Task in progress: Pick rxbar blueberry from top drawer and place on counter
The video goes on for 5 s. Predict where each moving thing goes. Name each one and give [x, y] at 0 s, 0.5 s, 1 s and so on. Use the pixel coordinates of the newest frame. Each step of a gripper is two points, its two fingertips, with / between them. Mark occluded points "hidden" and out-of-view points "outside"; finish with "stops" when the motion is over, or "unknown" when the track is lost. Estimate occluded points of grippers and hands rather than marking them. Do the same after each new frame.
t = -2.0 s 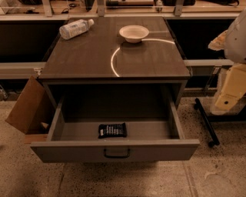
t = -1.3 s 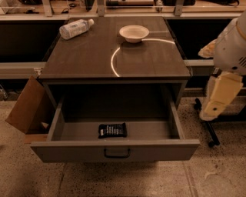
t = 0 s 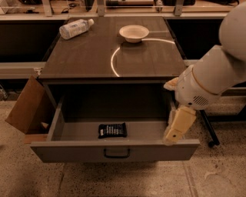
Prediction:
robot gripper with yellow fingers: [167, 142]/[165, 86] [157, 144]/[157, 93] [147, 145]/[149, 99] [141, 142]/[143, 99] [134, 139]/[138, 97] [128, 135]/[132, 95] [121, 131]/[126, 93] [118, 133]/[122, 96] [114, 135]/[117, 98] [111, 136]/[113, 102] [110, 136]/[111, 110]

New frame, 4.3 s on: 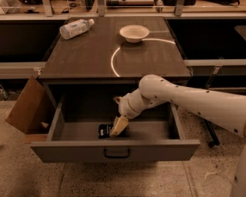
dark blue snack bar: [113, 130] [113, 131] [113, 131] [115, 127] [119, 121] [127, 116] [133, 112] [136, 110] [143, 100] [146, 92] [146, 82]
robot gripper with yellow fingers: [111, 136]/[114, 99] [110, 136]/[112, 107] [109, 136]/[110, 115] [110, 132]/[110, 118] [112, 125]/[113, 112] [121, 121]/[122, 107] [126, 118]/[127, 104] [130, 116]/[132, 102] [137, 107]/[139, 91] [140, 98]/[141, 82] [140, 88]/[141, 72]

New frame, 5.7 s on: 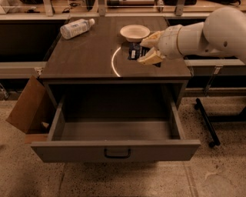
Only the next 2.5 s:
dark blue snack bar: [145, 55] [140, 55] [135, 56] [132, 56] stops
robot gripper with yellow fingers: [138, 61]/[140, 44] [134, 58]/[138, 40] [130, 54]/[135, 36] [128, 56]/[136, 29] [135, 60]/[148, 23] [143, 60]/[157, 22]

